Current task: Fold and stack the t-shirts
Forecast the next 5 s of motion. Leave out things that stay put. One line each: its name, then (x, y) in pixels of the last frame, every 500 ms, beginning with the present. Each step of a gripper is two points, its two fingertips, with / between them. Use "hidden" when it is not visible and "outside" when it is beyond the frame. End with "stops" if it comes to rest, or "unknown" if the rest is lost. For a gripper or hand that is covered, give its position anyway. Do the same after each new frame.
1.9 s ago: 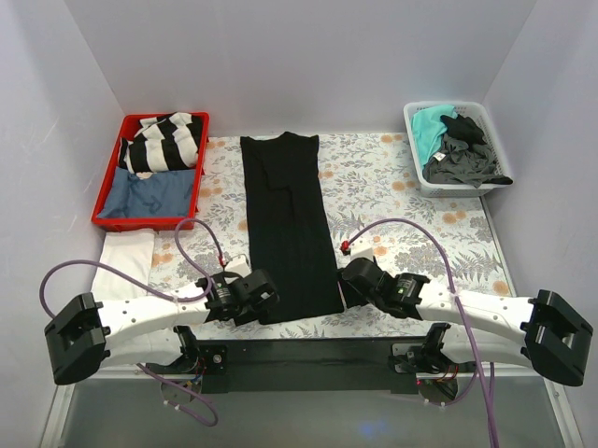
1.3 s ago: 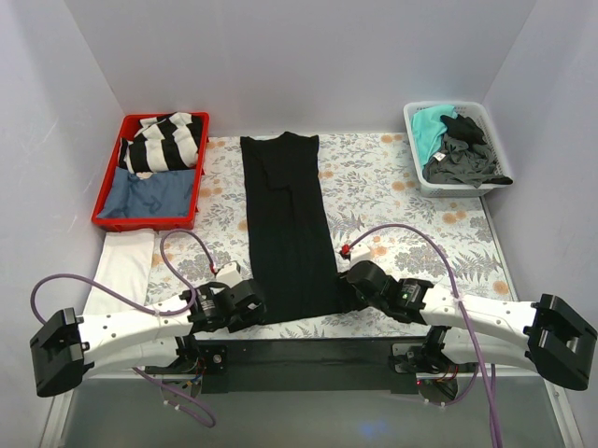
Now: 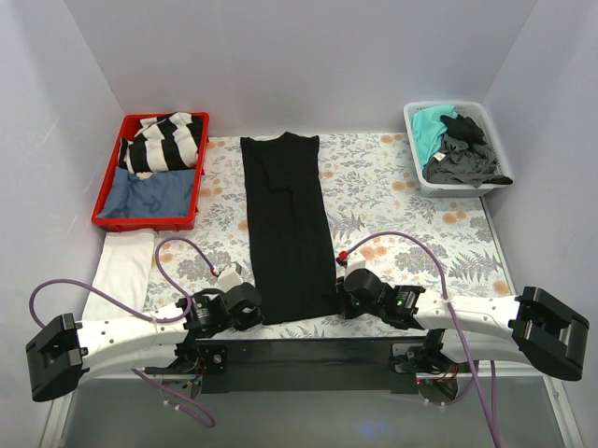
black t-shirt: (290, 230) (290, 232) (290, 227) (287, 211) (286, 200) (286, 196) (285, 192) (285, 189) stops
robot's left gripper: (266, 316)/(266, 316) (261, 319)/(261, 319) (259, 308)/(259, 308) (257, 267)/(257, 267) (254, 225)/(254, 225) (253, 201)/(253, 201) (249, 192)/(252, 189) (246, 175)/(257, 166) (253, 209)/(262, 201) (256, 189)/(264, 181) (240, 176)/(248, 168)
robot's right gripper: (335, 305)/(335, 305) (337, 309)/(337, 309) (337, 305)/(337, 305) (331, 261)/(331, 261) (327, 218)/(327, 218) (321, 200)/(321, 200) (313, 187)/(318, 185) (315, 166)/(325, 163) (304, 205)/(314, 201) (296, 182)/(305, 180) (320, 175)/(330, 172)

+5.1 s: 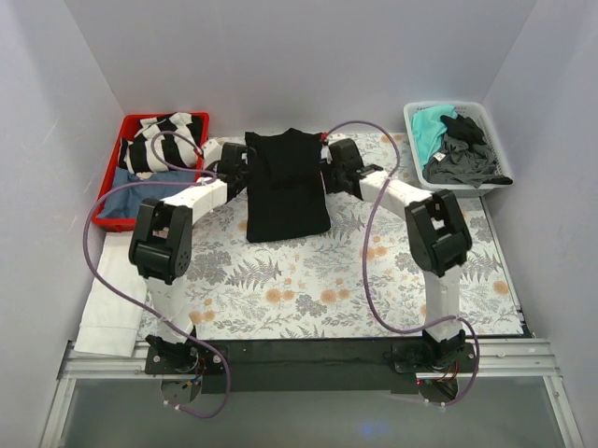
black t-shirt: (286, 187) (286, 187) (286, 187) (286, 187) (287, 187) (289, 189) (295, 203) (299, 218) (301, 229) stops
robot's left gripper: (238, 183)/(247, 175) (239, 219)/(249, 210) (247, 225)/(256, 218) (249, 232)/(258, 224) (250, 231)/(258, 224) (256, 232)/(256, 232) (250, 246)/(250, 246) (245, 254)/(245, 254) (242, 262)/(244, 260) (234, 271)/(239, 266) (230, 263)/(235, 258)
robot's right gripper: (325, 185)/(335, 182) (326, 224)/(340, 218) (319, 226)/(332, 220) (318, 231)/(330, 227) (317, 230)/(327, 225) (324, 230)/(325, 230) (333, 254)/(333, 254) (328, 275)/(328, 275) (327, 292)/(342, 284) (333, 277)/(351, 270) (311, 238)/(327, 234)

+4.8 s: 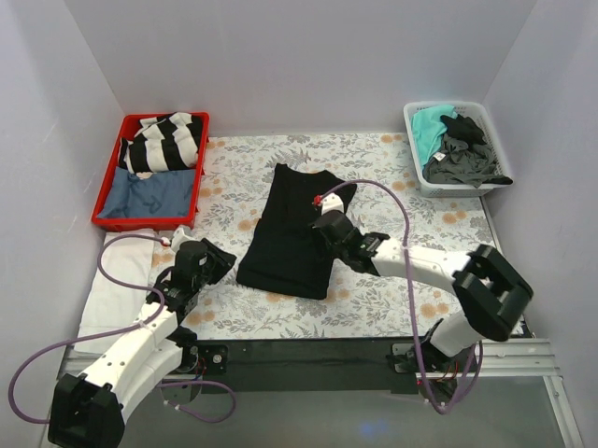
black t-shirt: (297, 232) (301, 226) (302, 197) (302, 197) (302, 197) (302, 197) (303, 198) (309, 206) (305, 217) (305, 210) (306, 205)
robot's left gripper: (230, 262)/(235, 257) (231, 258)/(237, 253) (242, 256)/(247, 251) (255, 246)/(259, 241) (260, 246)/(264, 242) (261, 248)/(265, 244) (264, 249)/(264, 249) (263, 246)/(263, 246) (257, 246)/(257, 246) (260, 207)/(260, 207) (269, 181)/(269, 181)
robot's right gripper: (316, 247)/(332, 241) (321, 225)/(335, 222) (318, 192)/(330, 190) (326, 183)/(346, 178) (335, 244)/(352, 240) (331, 245)/(347, 241) (333, 247)/(339, 246) (340, 256)/(341, 256) (343, 258)/(343, 258) (344, 223)/(344, 223) (343, 196)/(343, 196)

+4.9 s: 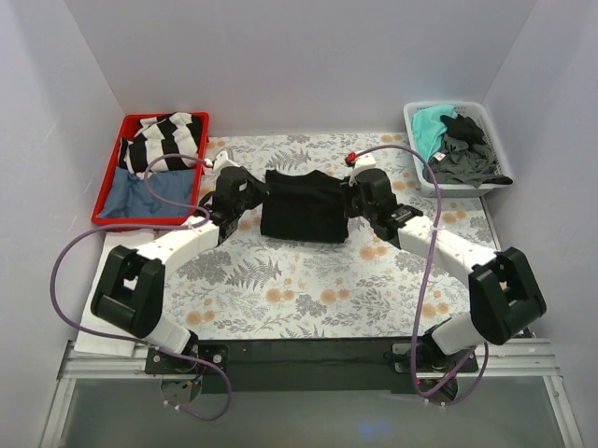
black t-shirt: (306, 206) (308, 199) (308, 193) (305, 189) (300, 188) (297, 189) (296, 189) (296, 190) (293, 198) (279, 215) (275, 220)
robot's left gripper: (267, 185)/(267, 185) (282, 165)/(282, 165) (277, 167)/(277, 167) (270, 160)/(270, 160) (259, 163)/(259, 163) (241, 173)/(249, 164) (270, 161)/(278, 155) (274, 193)/(279, 188) (263, 199)/(268, 194) (243, 225)/(249, 220) (244, 205)/(250, 199)
robot's right gripper: (342, 199)/(342, 199) (342, 179)/(342, 179) (338, 168)/(338, 168) (333, 161)/(333, 161) (321, 161)/(325, 161) (320, 153)/(333, 151) (324, 151)/(336, 149) (317, 181)/(326, 180) (328, 202)/(333, 202) (343, 231)/(348, 232) (313, 191)/(318, 190)

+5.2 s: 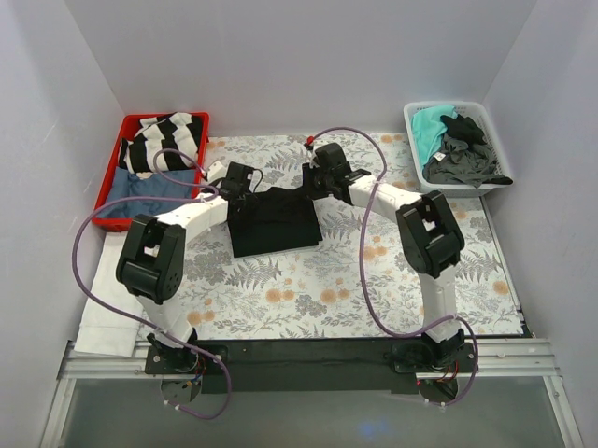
black t-shirt: (275, 220) (271, 217) (273, 214) (273, 214) (273, 214) (271, 215) (266, 220) (293, 229) (359, 234) (408, 244) (423, 248)
robot's left gripper: (244, 209)/(250, 204) (235, 213)/(241, 207) (230, 204)/(236, 198) (222, 203)/(229, 196) (221, 215)/(228, 206) (219, 218)/(226, 210) (217, 219)/(224, 211) (217, 219)/(224, 210) (222, 220)/(228, 212) (229, 218)/(235, 210) (234, 216)/(240, 209)
robot's right gripper: (300, 193)/(305, 192) (291, 188)/(296, 188) (298, 180)/(304, 179) (306, 177)/(320, 173) (305, 209)/(316, 205) (297, 214)/(304, 210) (295, 220)/(295, 220) (330, 238)/(330, 238) (396, 248)/(396, 248) (447, 263)/(447, 263) (466, 241)/(476, 243)

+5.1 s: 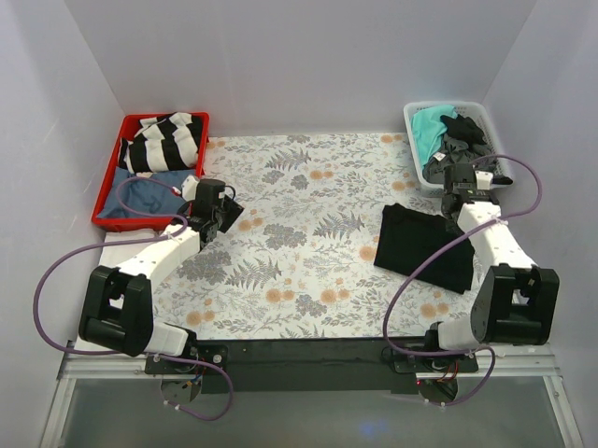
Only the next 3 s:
black t-shirt: (425, 248) (425, 248) (430, 249) (448, 252) (466, 255) stops
robot's right gripper: (461, 233)/(472, 236) (399, 236)/(409, 237) (384, 250)/(392, 251) (413, 259)/(422, 259) (434, 270)/(443, 270) (422, 242)/(436, 242) (384, 217)/(412, 218)

